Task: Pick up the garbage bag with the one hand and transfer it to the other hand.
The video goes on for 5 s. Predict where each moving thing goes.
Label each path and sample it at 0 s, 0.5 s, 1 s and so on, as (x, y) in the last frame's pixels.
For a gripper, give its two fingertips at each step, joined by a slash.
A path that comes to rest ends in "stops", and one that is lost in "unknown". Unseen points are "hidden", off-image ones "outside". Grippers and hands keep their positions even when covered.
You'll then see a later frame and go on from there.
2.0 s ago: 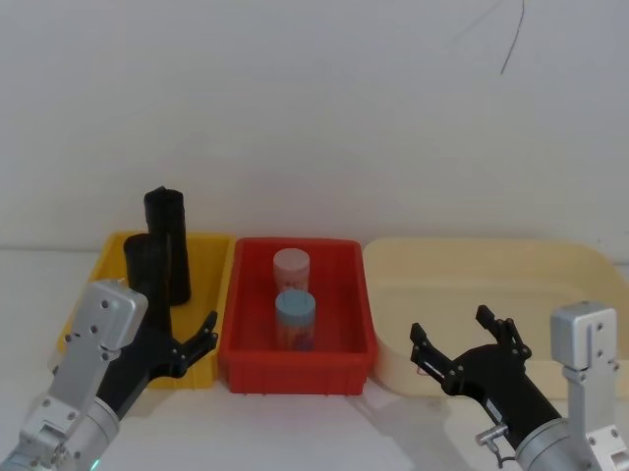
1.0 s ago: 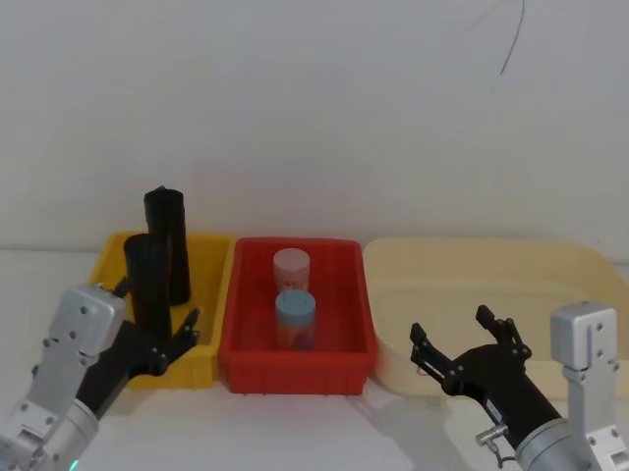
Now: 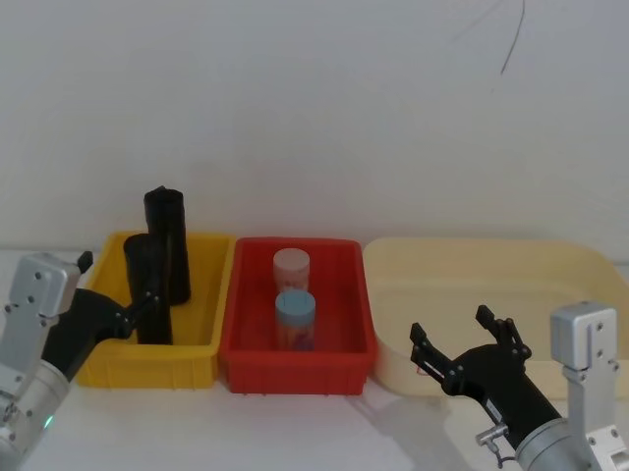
black garbage bag roll: (149, 291) (149, 291) (153, 291) (159, 287) (163, 262) (190, 223) (251, 226) (319, 248) (334, 261) stops
robot's left gripper: (92, 253)/(155, 279) (111, 247)/(170, 270) (144, 244)/(192, 264) (156, 242)/(186, 253) (154, 209)/(183, 222) (183, 164)/(214, 180) (254, 158)/(283, 179) (328, 192)/(352, 216) (341, 202)/(365, 226) stops
robot's right gripper: (413, 331)/(476, 312) (414, 331)/(476, 312) (413, 331)/(476, 312) (413, 331)/(476, 312) (413, 331)/(476, 312) (413, 331)/(476, 312) (413, 331)/(476, 312) (413, 331)/(476, 312) (413, 331)/(476, 312) (413, 331)/(476, 312) (380, 331)/(441, 304)

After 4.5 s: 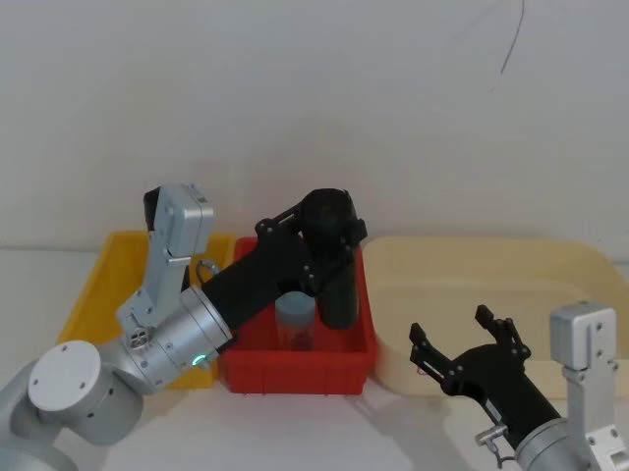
black garbage bag roll: (332, 259) (332, 259) (331, 258) (331, 258) (331, 258) (332, 258) (336, 258) (348, 256) (382, 242) (441, 220) (531, 218)
robot's left gripper: (338, 200)/(363, 223) (338, 199)/(362, 222) (337, 199)/(362, 221) (337, 199)/(362, 221) (337, 199)/(362, 221) (337, 199)/(362, 221) (338, 199)/(362, 221) (328, 191)/(372, 230) stops
robot's right gripper: (413, 331)/(476, 312) (380, 331)/(441, 304) (340, 332)/(397, 297) (318, 314)/(373, 278) (299, 292)/(353, 257) (296, 286)/(338, 259) (310, 289)/(340, 271) (326, 291)/(356, 273) (357, 272)/(388, 257) (421, 241)/(451, 231) (509, 237)/(540, 230)

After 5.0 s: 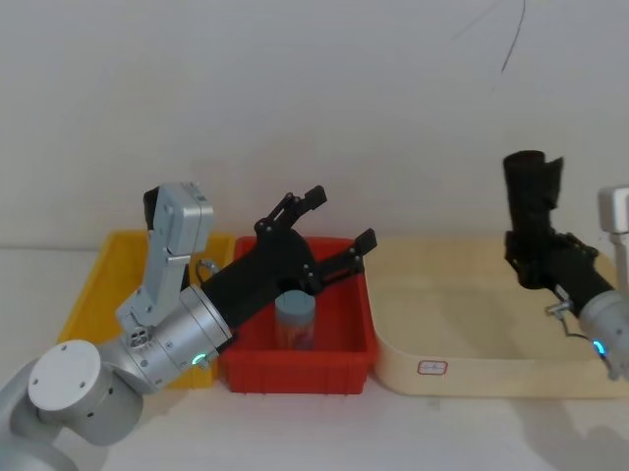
black garbage bag roll: (531, 218) (496, 289) (467, 320) (461, 321) (467, 319) (473, 318) stops
robot's left gripper: (325, 189)/(374, 233) (322, 189)/(371, 233) (273, 173)/(326, 213) (184, 168)/(244, 202) (124, 177)/(189, 209) (107, 180)/(173, 211) (102, 181)/(168, 212) stops
robot's right gripper: (509, 237)/(540, 230) (526, 248)/(580, 235) (480, 230)/(537, 209) (397, 235)/(449, 207) (316, 285)/(361, 253) (279, 318)/(320, 284) (268, 321)/(308, 284) (270, 319)/(309, 282) (277, 320)/(316, 284) (279, 322)/(317, 287) (282, 319)/(312, 293)

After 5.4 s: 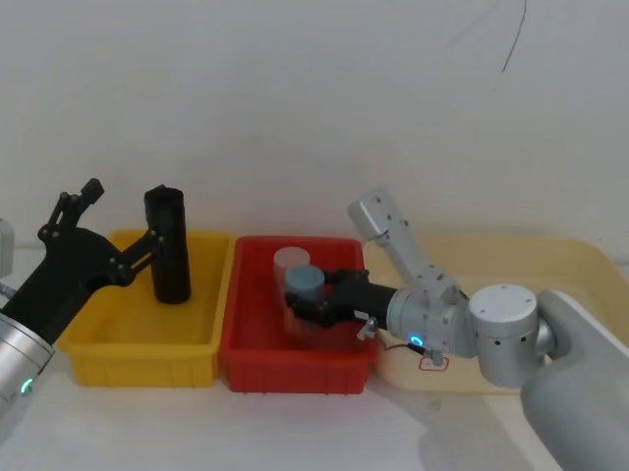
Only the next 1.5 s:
toothpick jar with blue lid: (304, 299) (345, 309) (386, 319) (427, 329)
robot's right gripper: (287, 300)/(314, 278) (332, 241)/(362, 222) (397, 265)/(428, 247) (420, 300)/(467, 275)

